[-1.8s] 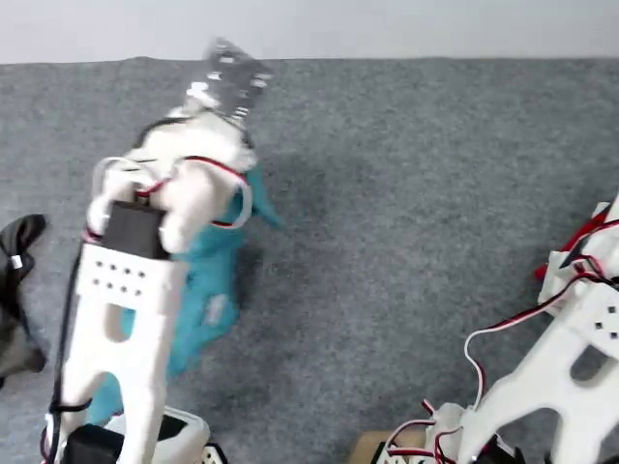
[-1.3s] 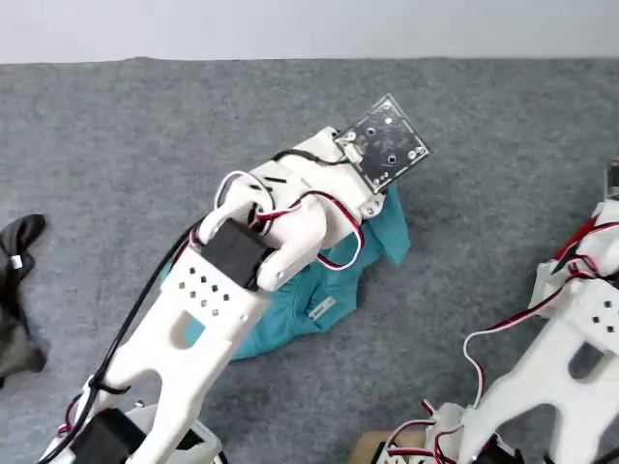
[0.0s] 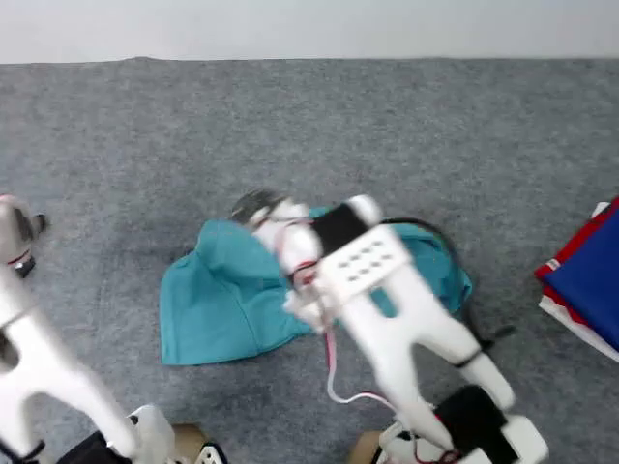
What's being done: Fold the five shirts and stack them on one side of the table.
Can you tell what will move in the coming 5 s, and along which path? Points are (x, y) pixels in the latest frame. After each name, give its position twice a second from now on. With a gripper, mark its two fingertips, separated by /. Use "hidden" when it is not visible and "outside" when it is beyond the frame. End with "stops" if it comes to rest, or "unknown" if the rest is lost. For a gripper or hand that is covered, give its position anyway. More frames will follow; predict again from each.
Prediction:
teal t-shirt: (311, 278) (311, 278) (311, 278) (311, 278) (311, 278) (312, 278) (313, 277) (327, 274) (350, 270) (373, 266) (382, 265)
left gripper: (5, 271)/(23, 268) outside outside outside outside outside outside outside outside (145, 222)/(191, 230) (177, 217)/(223, 225)
right gripper: (299, 296)/(313, 274) (219, 348)/(226, 309) (180, 355)/(189, 317) (172, 365)/(178, 334) (164, 376)/(168, 352) (170, 351)/(175, 333) (176, 325)/(181, 313) (243, 301)/(250, 291) (350, 277)/(361, 268) (458, 253)/(472, 244) (501, 246)/(516, 237)

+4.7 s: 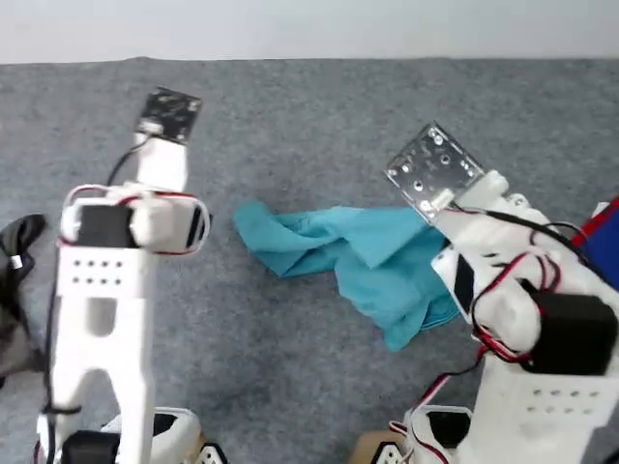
teal t-shirt: (382, 264) (382, 265) (382, 266) (380, 264) (382, 243) (386, 210) (381, 181) (352, 210) (341, 251) (347, 282) (378, 261)
left gripper: (145, 222)/(191, 230) (198, 213)/(245, 222) (226, 219)/(271, 230) (233, 218)/(257, 224) (215, 172)/(227, 173) (181, 104)/(196, 102) (128, 58)/(155, 58) (46, 104)/(80, 99) (0, 168)/(33, 159) (0, 220)/(29, 210) (75, 193)/(106, 190)
right gripper: (501, 244)/(516, 235) (501, 248)/(516, 239) (501, 249)/(516, 241) (502, 252)/(518, 243) (524, 215)/(541, 206) (559, 151)/(578, 141) (607, 106)/(617, 101) (617, 121)/(617, 120) (617, 144)/(617, 149) (617, 177)/(617, 182) (616, 142)/(617, 143)

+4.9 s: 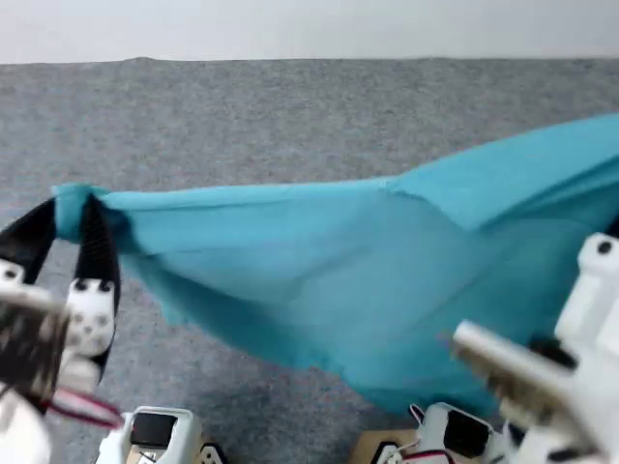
teal t-shirt: (382, 268) (362, 236) (351, 238) (345, 242) (338, 245) (333, 250) stops
left gripper: (58, 200)/(92, 196) (143, 166)/(162, 164) (174, 151)/(190, 155) (188, 138)/(203, 142) (202, 126)/(216, 129) (214, 125)/(227, 128) (219, 164)/(231, 166) (220, 184)/(232, 187) (220, 184)/(232, 187) (220, 184)/(232, 187) (210, 171)/(222, 174)
right gripper: (617, 150)/(617, 153) (602, 108)/(617, 104) (558, 118)/(574, 110) (543, 90)/(564, 83) (528, 63)/(555, 56) (503, 58)/(537, 49) (441, 130)/(486, 111) (392, 151)/(431, 141) (386, 164)/(422, 152) (390, 163)/(407, 157) (395, 148)/(408, 144)

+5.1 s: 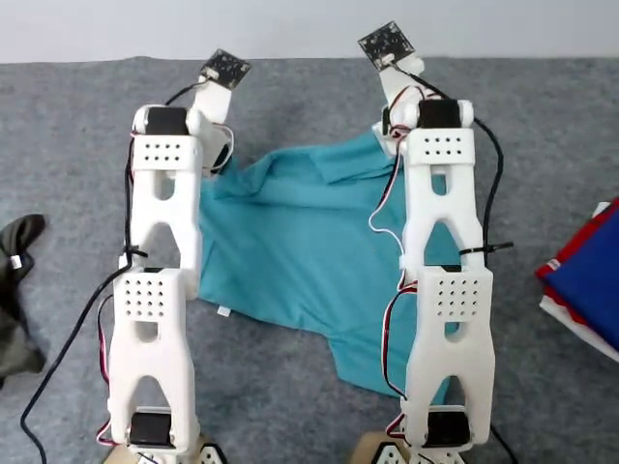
left gripper: (207, 168)/(220, 171) (199, 170)/(226, 176) (192, 171)/(232, 182) (197, 177)/(237, 191) (198, 165)/(218, 172) (203, 156)/(215, 161) (217, 157)/(229, 164) (219, 167)/(231, 174) (219, 177)/(231, 184) stops
right gripper: (397, 145)/(409, 140) (403, 147)/(415, 142) (409, 149)/(421, 144) (412, 149)/(424, 144) (422, 138)/(434, 133) (459, 129)/(474, 125) (482, 130)/(518, 122) (441, 171)/(480, 166) (409, 208)/(449, 202) (414, 210)/(452, 206) (409, 221)/(444, 217)

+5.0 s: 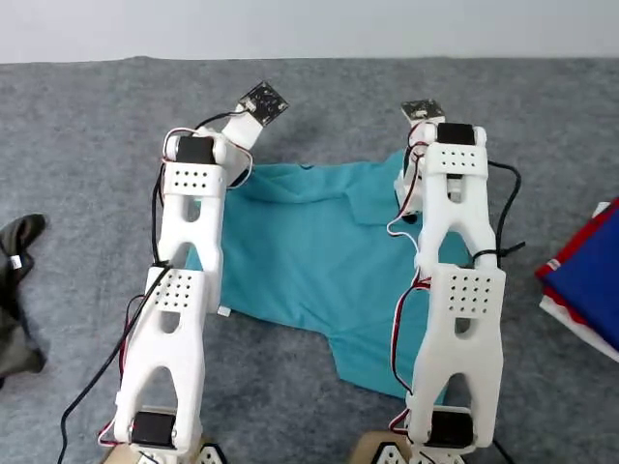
teal t-shirt: (336, 258) (332, 254) (332, 254) (332, 252) (332, 251) (332, 250) (332, 250) (329, 235) (329, 239) (330, 235) (331, 226)
left gripper: (220, 180)/(231, 187) (220, 180)/(231, 187) (220, 180)/(231, 187) (220, 180)/(231, 187) (220, 180)/(231, 187) (220, 181)/(231, 188) (220, 182)/(231, 188) (222, 175)/(233, 182) (222, 178)/(234, 185) (222, 179)/(234, 186) (225, 167)/(236, 173)
right gripper: (409, 221)/(444, 217) (416, 189)/(429, 187) (418, 200)/(447, 196) (422, 188)/(437, 185) (424, 189)/(438, 186) (426, 190)/(439, 187) (427, 189)/(440, 185) (438, 154)/(450, 150) (433, 177)/(446, 173) (445, 152)/(457, 148) (460, 119)/(474, 114)

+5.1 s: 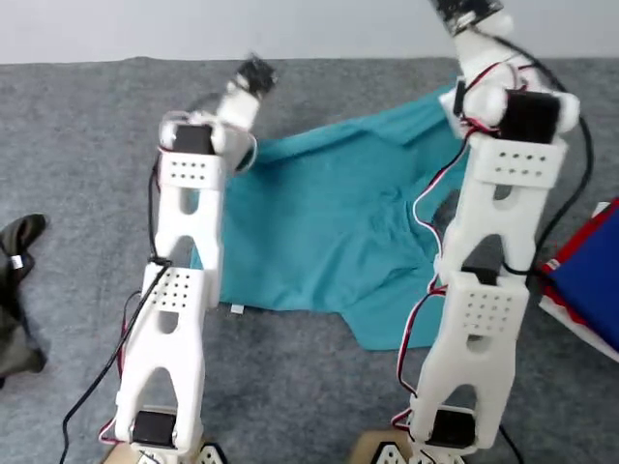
teal t-shirt: (332, 224) (356, 118) (356, 132) (352, 166) (347, 204) (359, 258) (364, 275) (351, 261) (345, 247) (348, 237) (348, 237)
left gripper: (225, 164)/(237, 170) (180, 0)/(197, 3) (141, 6)/(163, 10) (92, 35)/(122, 38) (41, 69)/(78, 71) (37, 155)/(76, 157) (99, 198)/(128, 202) (157, 180)/(177, 186) (203, 160)/(216, 167) (219, 150)/(230, 157) (219, 160)/(230, 167)
right gripper: (463, 112)/(477, 107) (540, 37)/(557, 29) (606, 38)/(609, 34) (617, 76)/(617, 74) (617, 122)/(617, 123) (617, 174)/(617, 178) (591, 172)/(595, 173) (549, 141)/(560, 136) (515, 116)/(529, 109) (501, 112)/(514, 104) (500, 120)/(514, 112)

